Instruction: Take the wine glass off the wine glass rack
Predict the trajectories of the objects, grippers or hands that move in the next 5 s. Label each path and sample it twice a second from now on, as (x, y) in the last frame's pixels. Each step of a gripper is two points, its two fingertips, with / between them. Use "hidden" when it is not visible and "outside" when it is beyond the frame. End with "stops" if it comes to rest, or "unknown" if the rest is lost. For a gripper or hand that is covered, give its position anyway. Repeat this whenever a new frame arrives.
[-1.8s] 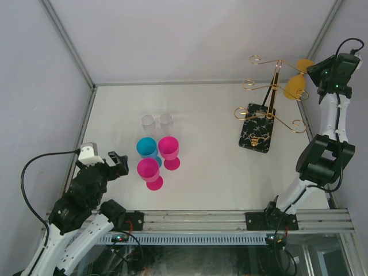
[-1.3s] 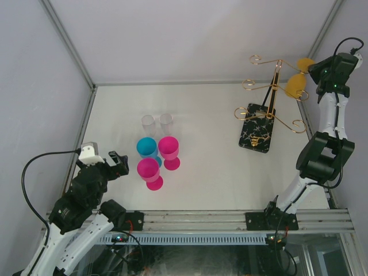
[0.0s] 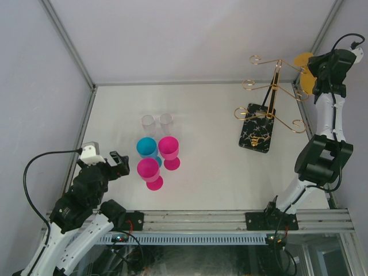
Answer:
yellow plastic wine glass: (308, 75) (309, 77) (305, 79) (300, 71) (295, 59) (282, 61) (259, 81) (236, 105) (215, 140) (204, 156) (194, 165)
robot's left gripper: (106, 161)/(126, 156) (106, 161)/(127, 156) (106, 161)/(127, 156) (106, 161)/(127, 156) (106, 161)/(127, 156) (106, 161)/(127, 156) (106, 161)/(126, 157) (106, 161)/(126, 157) (110, 157)/(129, 153) (143, 152)/(156, 154) (172, 157)/(180, 164)
robot's right gripper: (311, 59)/(311, 59) (313, 59)/(313, 60) (307, 63)/(308, 63) (300, 52)/(300, 53) (298, 43)/(298, 43) (287, 36)/(288, 36) (268, 59)/(269, 59) (238, 100)/(238, 100) (217, 134)/(217, 134) (205, 149)/(205, 149) (196, 158)/(197, 158)

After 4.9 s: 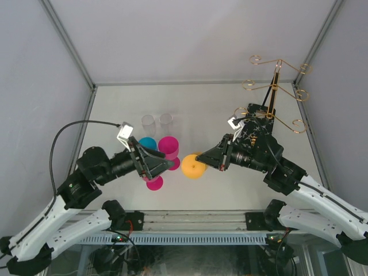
yellow plastic wine glass: (194, 165) (194, 163) (194, 161) (196, 160) (196, 160) (196, 159) (197, 159) (203, 152) (196, 164) (191, 173) (190, 175)
robot's left gripper: (166, 155)/(174, 162) (187, 162)/(190, 164) (190, 164)/(190, 164) (192, 164)/(192, 164) (192, 164)/(192, 164) (192, 163)/(192, 163) (192, 163)/(192, 163) (179, 157)/(188, 166) (160, 151)/(171, 158) (162, 152)/(175, 159) (176, 157)/(189, 167)
robot's right gripper: (196, 158)/(197, 157) (197, 158)/(197, 158) (199, 159)/(200, 158) (207, 171)/(210, 166) (194, 177)/(195, 175) (197, 176)/(197, 176) (196, 174)/(196, 174) (200, 174)/(200, 173) (197, 197)/(197, 196) (201, 194)/(201, 194) (201, 195)/(200, 194)

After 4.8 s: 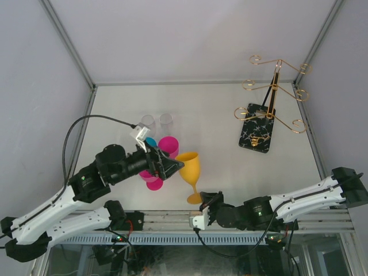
yellow plastic wine glass: (190, 173) (189, 176) (188, 180) (187, 182) (188, 182) (182, 182) (180, 178) (178, 176) (178, 175) (177, 174) (176, 172)
robot's left gripper: (170, 155)/(184, 163) (179, 158)/(192, 169) (186, 175)/(191, 184) (187, 178)/(189, 186) (188, 182)/(188, 182) (183, 179)/(183, 179) (182, 179)/(182, 179) (179, 172)/(179, 172) (186, 179)/(186, 179) (188, 177)/(188, 177) (188, 176)/(188, 176)
robot's right gripper: (200, 194)/(200, 194) (200, 196)/(200, 195) (202, 196)/(202, 195) (202, 196)/(202, 195) (203, 195)/(203, 195) (205, 199)/(204, 192) (206, 198)/(210, 187) (216, 145)/(229, 139) (226, 124)/(240, 123) (230, 129)/(244, 128) (232, 132)/(246, 131)

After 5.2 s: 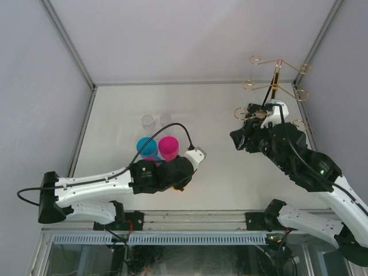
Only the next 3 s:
robot's left gripper: (187, 176)/(187, 176) (185, 176)/(185, 176) (183, 173)/(184, 175) (178, 169)/(183, 173) (145, 143)/(162, 151) (97, 139)/(121, 138) (73, 153)/(95, 140)
robot's right gripper: (232, 133)/(246, 131) (232, 133)/(246, 132) (233, 133)/(247, 132) (234, 133)/(248, 132) (233, 135)/(248, 127) (239, 126)/(261, 116) (272, 114)/(297, 115)

